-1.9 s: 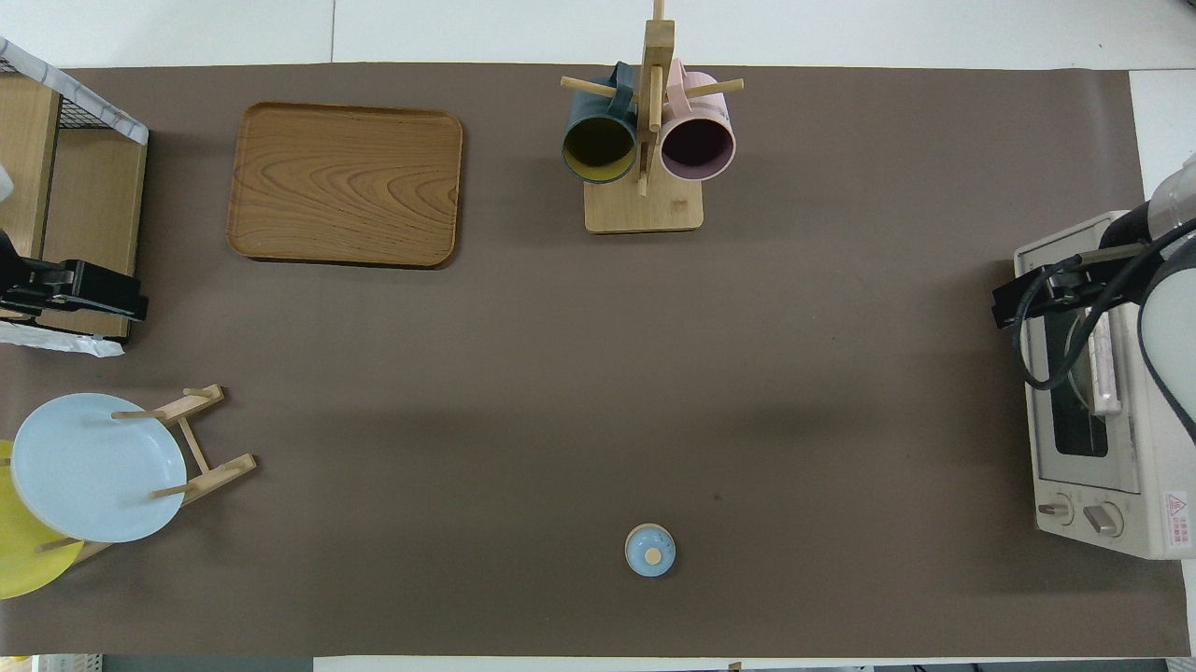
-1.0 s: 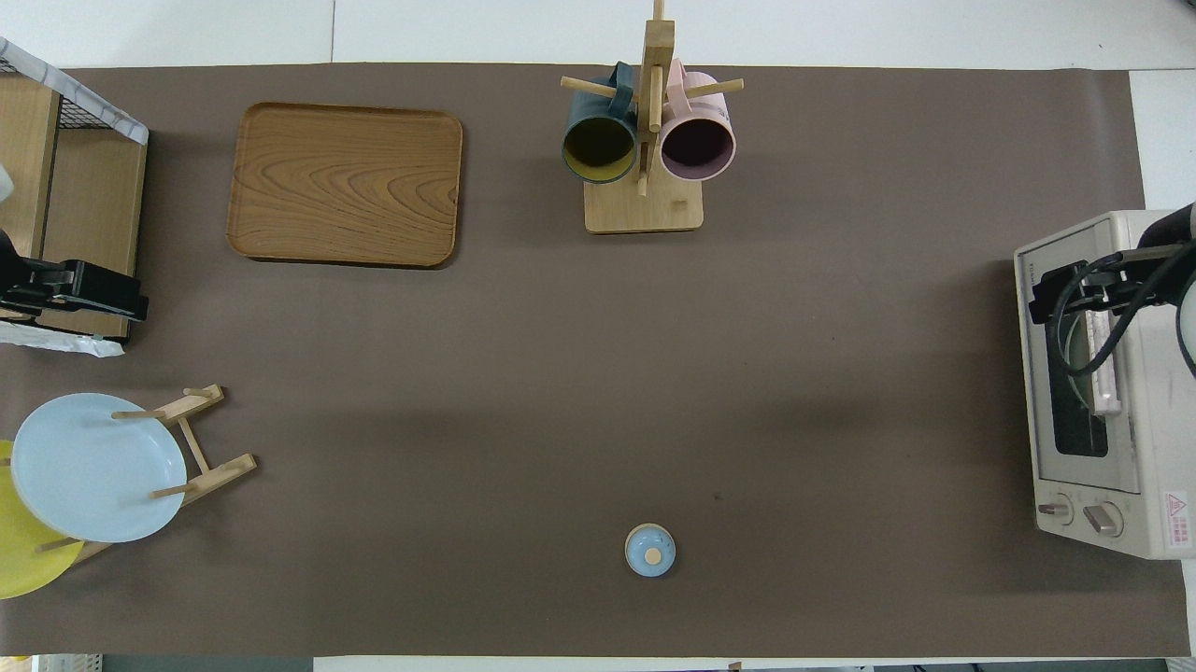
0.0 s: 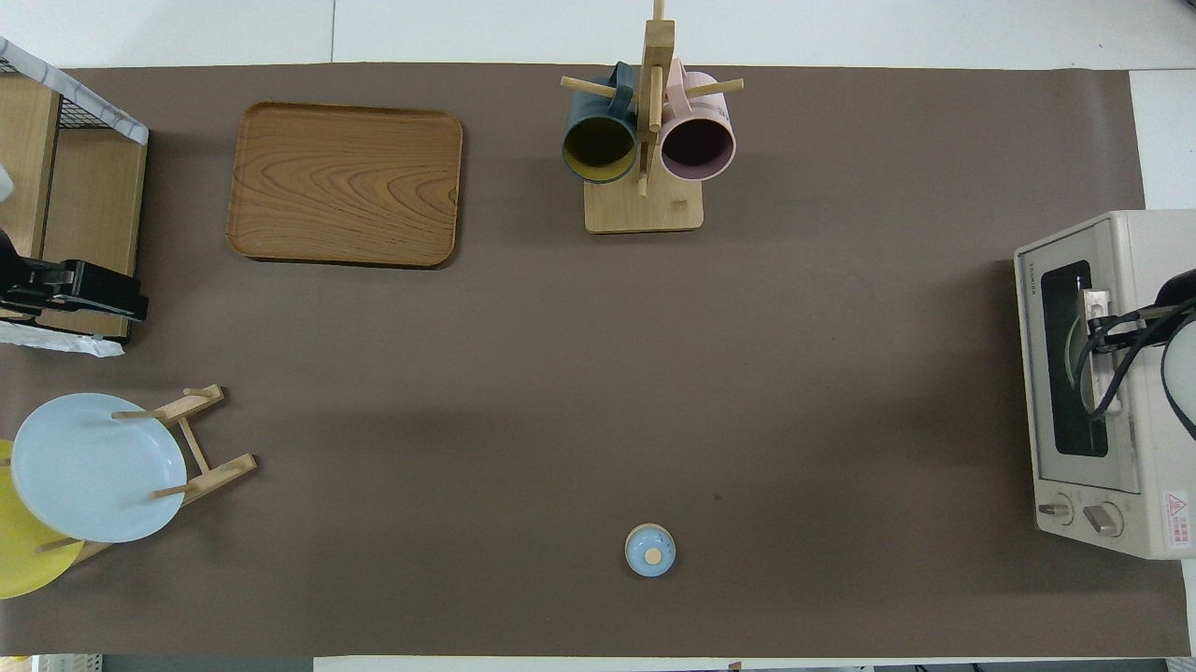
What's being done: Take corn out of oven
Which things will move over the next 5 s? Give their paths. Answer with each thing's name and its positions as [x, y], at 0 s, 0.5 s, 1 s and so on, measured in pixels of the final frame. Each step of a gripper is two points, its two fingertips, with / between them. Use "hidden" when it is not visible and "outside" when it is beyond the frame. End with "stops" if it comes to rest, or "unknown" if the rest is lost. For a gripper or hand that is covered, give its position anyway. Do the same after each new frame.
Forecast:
toaster oven door: [1078, 351] [1078, 351] [1070, 352] [1042, 354] [1004, 359] [984, 363] [973, 365] stops
robot's right gripper: [1098, 342]/[1097, 342] [1108, 347]/[1107, 347] [1099, 347]/[1098, 348] [1034, 349]/[1034, 349] [958, 345]/[957, 345] [922, 346]/[921, 346] [895, 351]/[895, 351] [876, 354]/[876, 354] [855, 345]/[855, 345] [975, 348]/[955, 348] [1005, 366]/[983, 365]

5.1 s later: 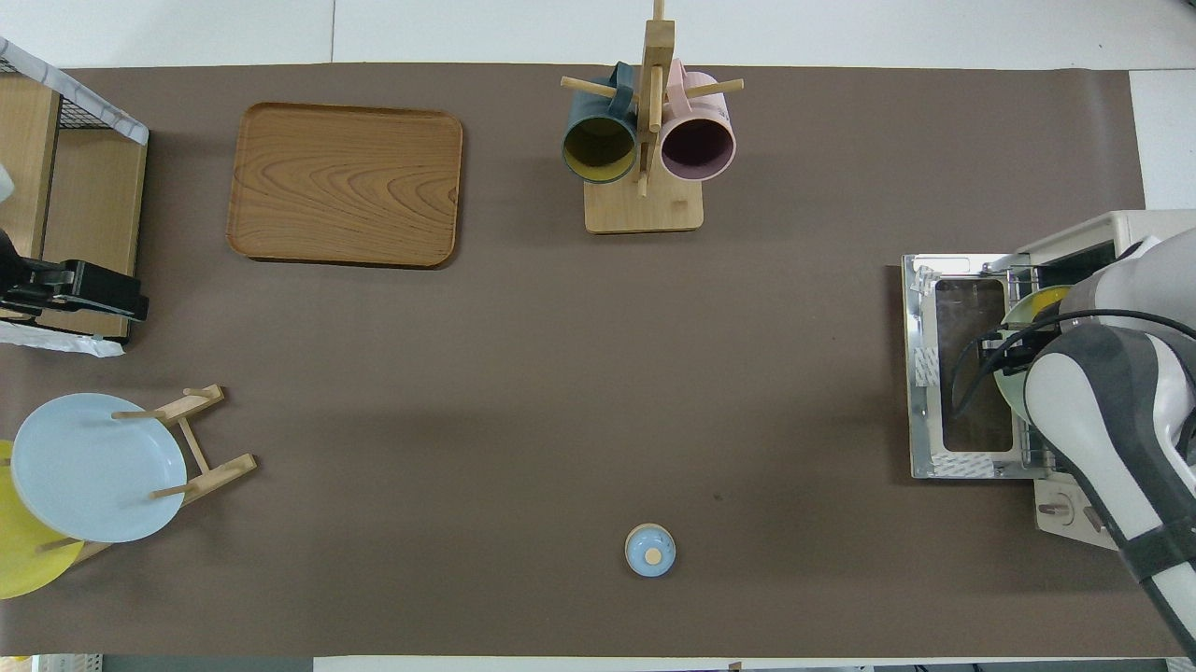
light green plate: [1067, 358] [1066, 359] [1071, 361] [1063, 367] [1004, 364] hidden hidden [659, 417] [645, 413] hidden [647, 411]
yellow corn cob: [1061, 357] [1062, 357] [1069, 362] [1082, 370] hidden hidden hidden [680, 417] [665, 413] hidden [665, 413]
robot's left gripper: [121, 306]/[18, 303] [122, 306]/[19, 303] [121, 305]/[18, 302] [120, 304]/[17, 301] [120, 304]/[17, 301] [120, 302]/[17, 299] [122, 300]/[19, 296] [127, 299]/[24, 295] [146, 299]/[44, 292] [179, 302]/[80, 292] [300, 320]/[210, 304]
robot's right gripper: [1004, 367]/[981, 366] [1002, 383]/[977, 382] [1010, 381]/[994, 381] [1002, 382]/[997, 382] [929, 387]/[927, 387] [792, 395]/[790, 396] [654, 407]/[652, 407] [590, 431]/[588, 431] [582, 418]/[574, 419] [664, 397]/[632, 399] [814, 414]/[814, 414]

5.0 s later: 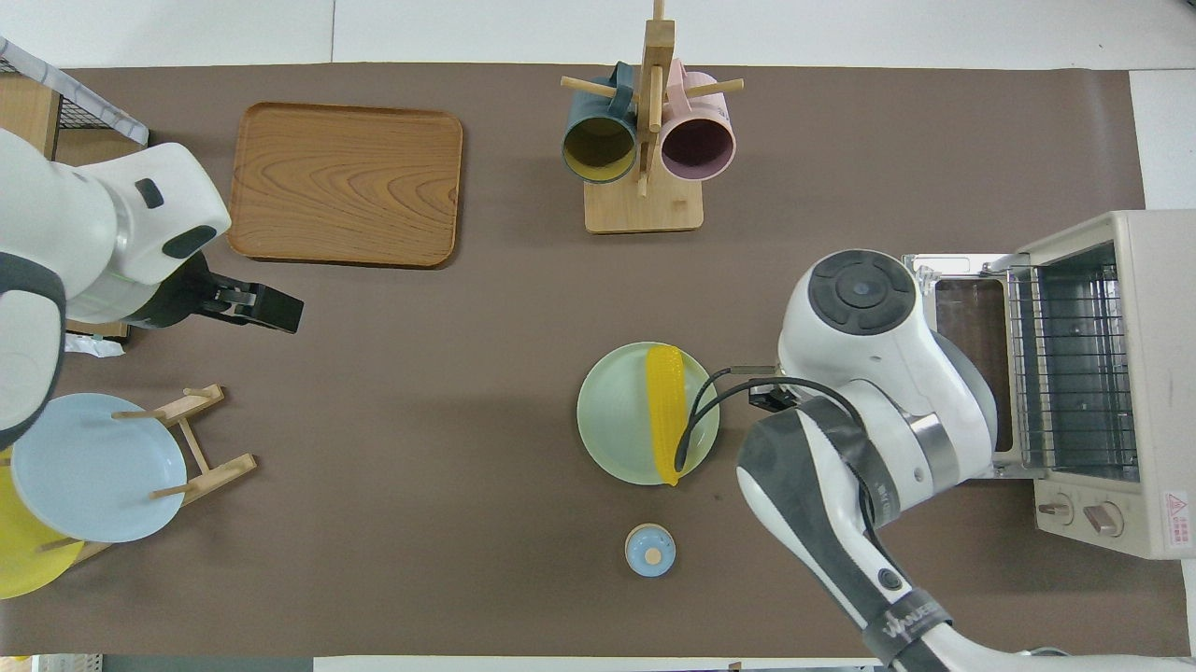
toaster oven door: [970, 366] [970, 366] [970, 366] [970, 366] [970, 366] [977, 364] [1027, 355] [1074, 351] stops
yellow corn cob: [665, 413] [665, 413] [665, 413] [665, 413] [665, 413] [658, 414] [640, 403] [499, 313] [404, 228] [373, 199] [349, 177]
robot's left gripper: [282, 318]/[191, 302] [473, 330]/[389, 323] [614, 357]/[538, 350] [673, 373]/[604, 366] [689, 388]/[622, 382] [676, 388]/[635, 385] [658, 379]/[622, 377] [525, 281]/[485, 285] [415, 200]/[379, 205] [357, 161]/[323, 164] [359, 149]/[326, 150]
robot's right gripper: [803, 413]/[803, 413] [858, 416]/[857, 416] [885, 420]/[885, 420] [900, 427]/[899, 427] [902, 427]/[901, 427] [916, 423]/[915, 423] [1013, 405]/[1013, 405] [1115, 384]/[1114, 384] [1065, 386]/[1059, 387] [1049, 374]/[1037, 375] [1045, 369]/[1013, 373]

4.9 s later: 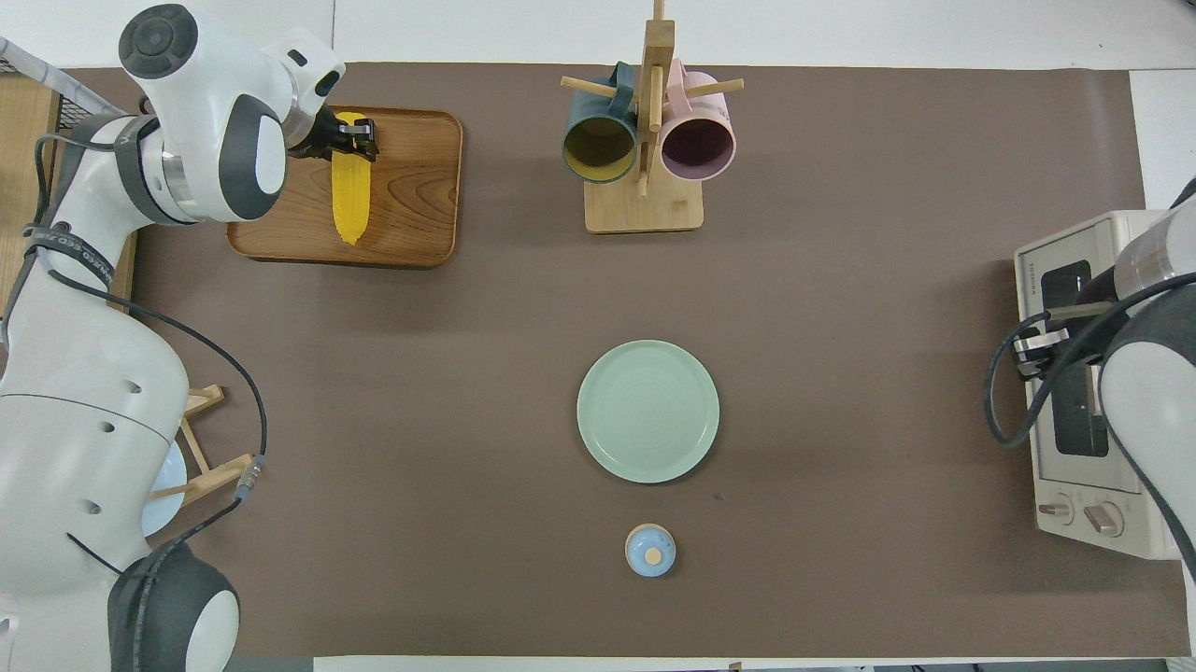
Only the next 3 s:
robot's left gripper: [360, 149]/[327, 151] [366, 148]/[304, 148] [281, 131]/[206, 135] [180, 188]/[89, 196] [100, 291]/outside [110, 336]/[8, 348] [127, 302]/[29, 313]
robot's right gripper: [1038, 368]/[1023, 370] [1074, 362]/[987, 374] [1094, 339]/[996, 352] [1122, 319]/[1020, 330] stops

